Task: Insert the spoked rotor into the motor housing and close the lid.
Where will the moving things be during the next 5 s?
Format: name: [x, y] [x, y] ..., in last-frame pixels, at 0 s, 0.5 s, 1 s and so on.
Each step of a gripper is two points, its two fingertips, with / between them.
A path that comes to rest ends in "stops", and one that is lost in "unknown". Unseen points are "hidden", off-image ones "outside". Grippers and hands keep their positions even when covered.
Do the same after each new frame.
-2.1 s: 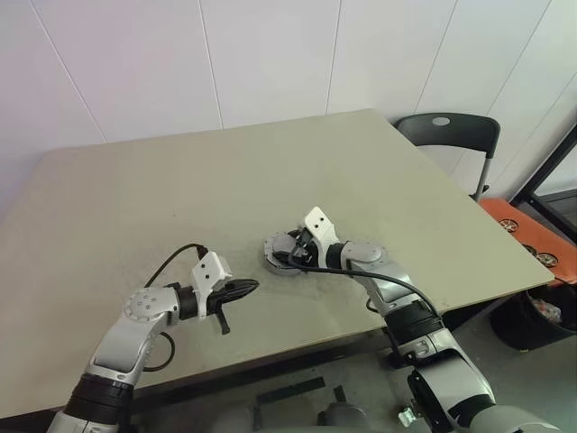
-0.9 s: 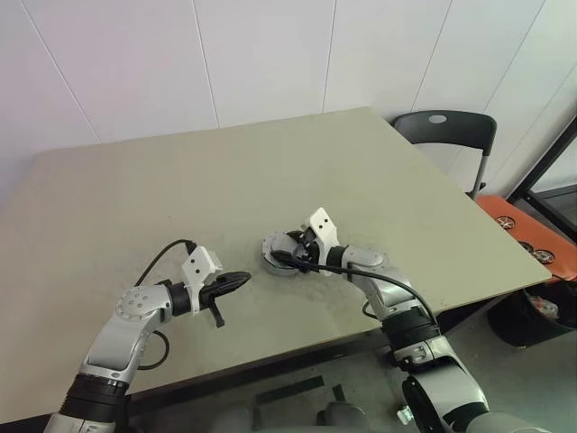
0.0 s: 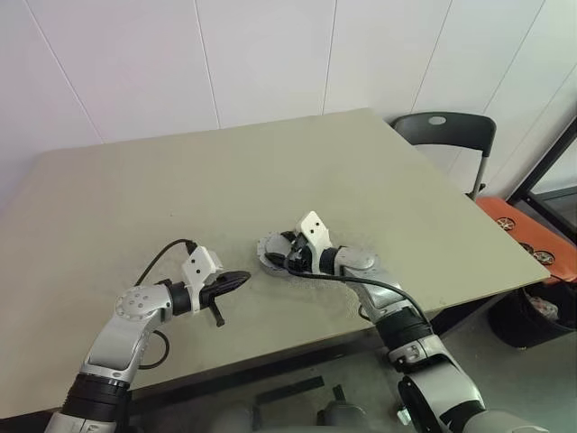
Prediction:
left gripper: [250, 273]/[251, 276] [251, 274]/[252, 277] [253, 275]/[253, 278] [253, 275]/[253, 278] [253, 275]/[254, 278] [254, 276]/[254, 279] [254, 277]/[254, 279] [255, 277]/[255, 280] [256, 275]/[257, 277] [276, 258]/[277, 261] [290, 244]/[291, 247]

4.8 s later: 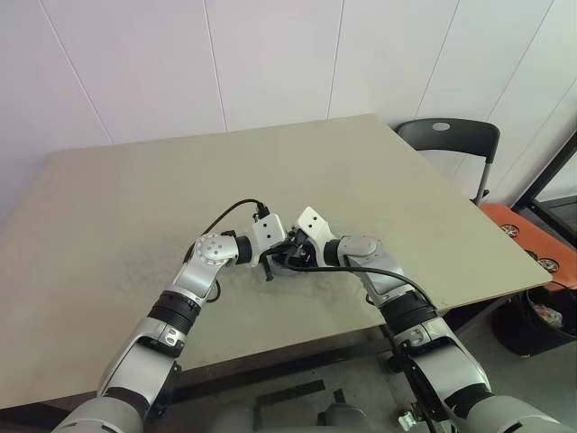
round gray lid: [284, 250] [284, 250] [287, 252] [287, 253] [287, 253] [281, 252] [282, 252] [284, 251] [273, 250] [268, 249] [268, 247]
gray motor housing: [284, 257] [284, 257] [287, 259] [287, 261] [287, 260] [281, 258] [282, 258] [284, 258] [273, 256] [268, 255] [268, 254]
left gripper: [296, 243]/[297, 245] [282, 246]/[283, 249] [286, 243]/[287, 245] [294, 259]/[295, 262] [294, 260]/[295, 262] [288, 256]/[289, 259] [281, 241]/[282, 244] [276, 249]/[277, 252] [258, 244]/[259, 247] [252, 244]/[252, 246] [251, 244]/[252, 246]
right gripper: [272, 257]/[285, 235] [271, 257]/[284, 235] [273, 257]/[291, 239] [270, 255]/[282, 240] [278, 228]/[298, 220] [294, 239]/[313, 234] [292, 244]/[310, 237] [284, 261]/[293, 257] [288, 253]/[277, 235] [284, 254]/[277, 244] [283, 253]/[276, 243]

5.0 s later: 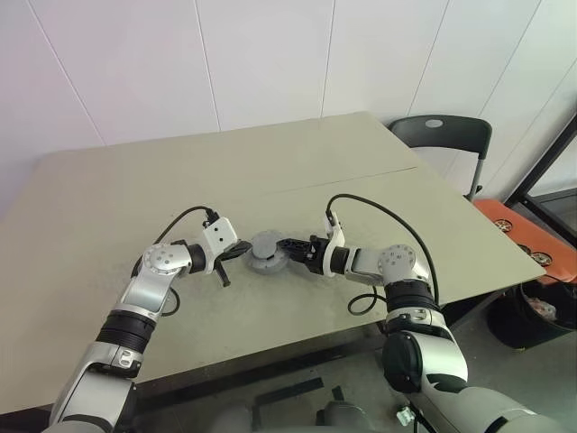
round gray lid: [268, 247] [265, 240] [264, 228] [266, 211] [267, 207] [260, 207] [257, 198] [252, 207] [242, 208] [229, 208] [215, 208]
gray motor housing: [268, 254] [265, 247] [264, 234] [266, 218] [267, 214] [260, 214] [257, 206] [253, 214] [243, 215] [230, 215] [216, 215]
left gripper: [251, 244]/[252, 246] [250, 233]/[251, 236] [246, 220]/[247, 225] [248, 213]/[247, 221] [270, 209]/[266, 223] [282, 203]/[277, 221] [277, 200]/[273, 217] [267, 191]/[264, 212] [251, 195]/[249, 213] [234, 196]/[233, 214] [217, 198]/[217, 215]
right gripper: [283, 253]/[276, 243] [283, 249]/[278, 241] [282, 239]/[277, 230] [283, 225]/[280, 214] [283, 222]/[281, 211] [277, 222]/[274, 210] [274, 216]/[273, 204] [271, 222]/[269, 212] [270, 223]/[266, 212] [268, 223]/[263, 211] [266, 224]/[260, 211]

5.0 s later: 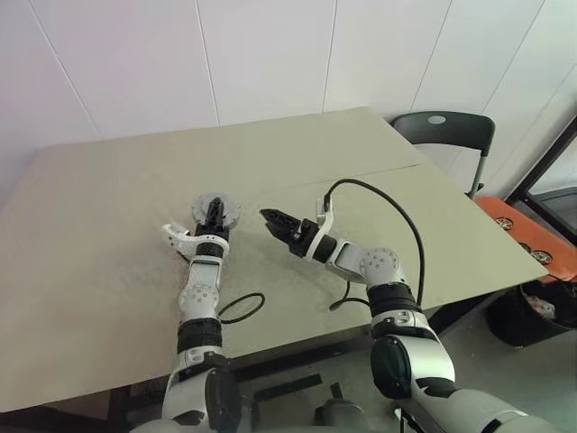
round gray lid: [215, 208] [173, 226] [156, 233] [142, 240] [134, 245] [130, 250] [125, 253] [112, 261] [127, 257] [132, 256] [138, 255]
gray motor housing: [216, 215] [174, 233] [157, 239] [143, 247] [135, 252] [131, 256] [126, 260] [114, 267] [129, 263] [134, 262] [139, 261]
left gripper: [217, 198]/[217, 215] [176, 216]/[178, 233] [162, 219]/[158, 242] [150, 223]/[137, 254] [141, 229]/[125, 259] [135, 231]/[115, 262] [132, 235]/[109, 264] [126, 242]/[93, 273] [136, 243]/[117, 275] [141, 240]/[125, 272] [145, 238]/[132, 269]
right gripper: [266, 224]/[260, 211] [265, 227]/[260, 214] [265, 229]/[259, 218] [265, 230]/[258, 220] [263, 231]/[257, 222] [261, 233]/[256, 225] [258, 233]/[254, 228] [257, 235]/[255, 232] [253, 237]/[252, 235] stops

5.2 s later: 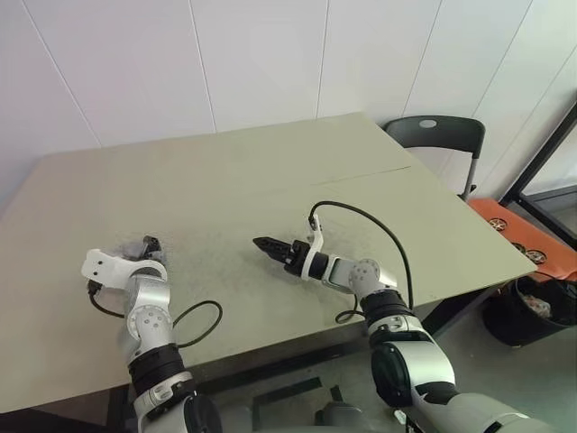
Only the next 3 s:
round gray lid: [140, 254] [138, 251] [137, 252] [133, 254] [129, 257] stops
left gripper: [147, 237]/[135, 268] [142, 233]/[135, 265] [114, 236]/[97, 270] [119, 232]/[106, 263] [197, 208]/[221, 230] [215, 212]/[245, 234] [218, 219]/[246, 244]
right gripper: [253, 241]/[252, 239] [253, 243]/[252, 241] [252, 245]/[252, 243] [263, 236]/[270, 230] [293, 214]/[315, 197] [294, 224]/[316, 196] [292, 236]/[312, 207]

